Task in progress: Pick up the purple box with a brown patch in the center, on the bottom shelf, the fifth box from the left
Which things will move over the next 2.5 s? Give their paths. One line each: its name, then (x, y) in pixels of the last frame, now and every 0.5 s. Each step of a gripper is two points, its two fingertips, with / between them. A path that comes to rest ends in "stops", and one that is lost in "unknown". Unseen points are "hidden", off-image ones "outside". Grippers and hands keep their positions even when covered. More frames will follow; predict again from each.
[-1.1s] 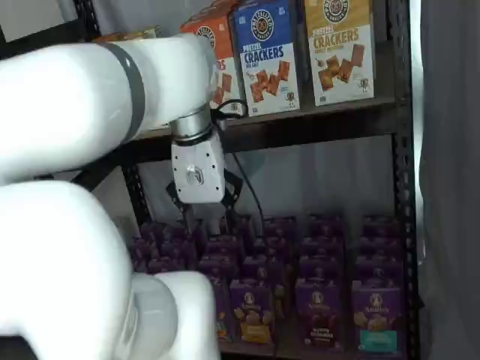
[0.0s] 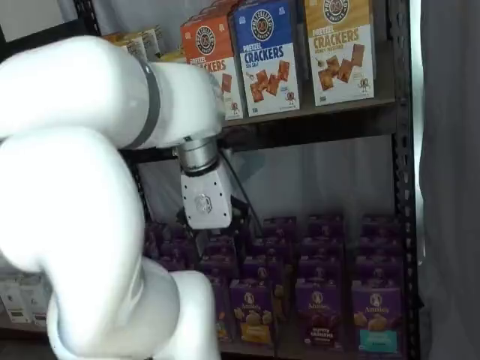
gripper: (203, 250)/(238, 248) (212, 261)/(246, 260) (224, 274)/(257, 274) (237, 282)/(270, 282) (251, 282)/(283, 282) (261, 283)/(291, 283)

